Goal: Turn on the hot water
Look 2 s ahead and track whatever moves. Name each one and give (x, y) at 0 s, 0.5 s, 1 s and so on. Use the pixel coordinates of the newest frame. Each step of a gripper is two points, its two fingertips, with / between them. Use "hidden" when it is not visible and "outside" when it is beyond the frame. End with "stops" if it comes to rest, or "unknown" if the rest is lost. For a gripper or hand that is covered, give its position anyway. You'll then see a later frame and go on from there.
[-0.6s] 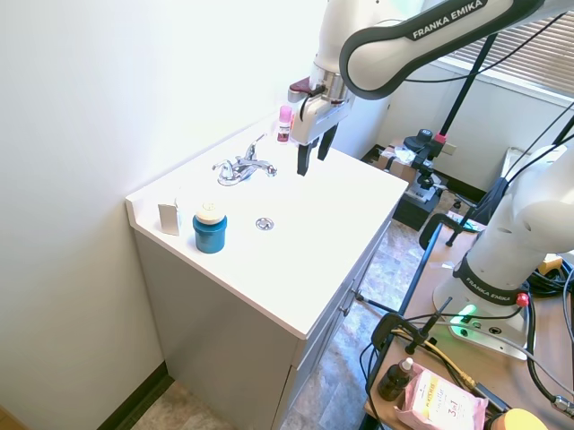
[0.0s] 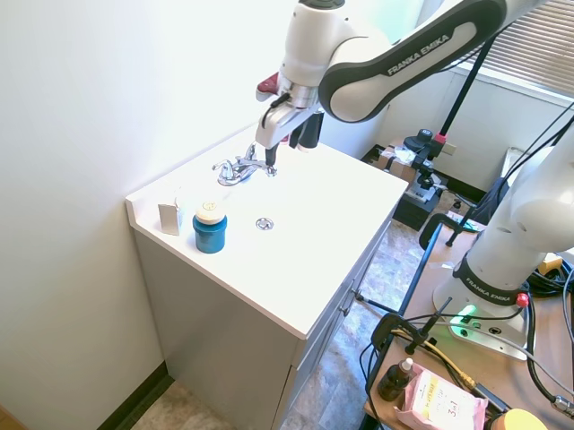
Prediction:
robot gripper: (271, 166)/(292, 148) (229, 156)/(253, 137) (229, 161)/(253, 144) (239, 170)/(263, 154) (249, 179)/(273, 165)

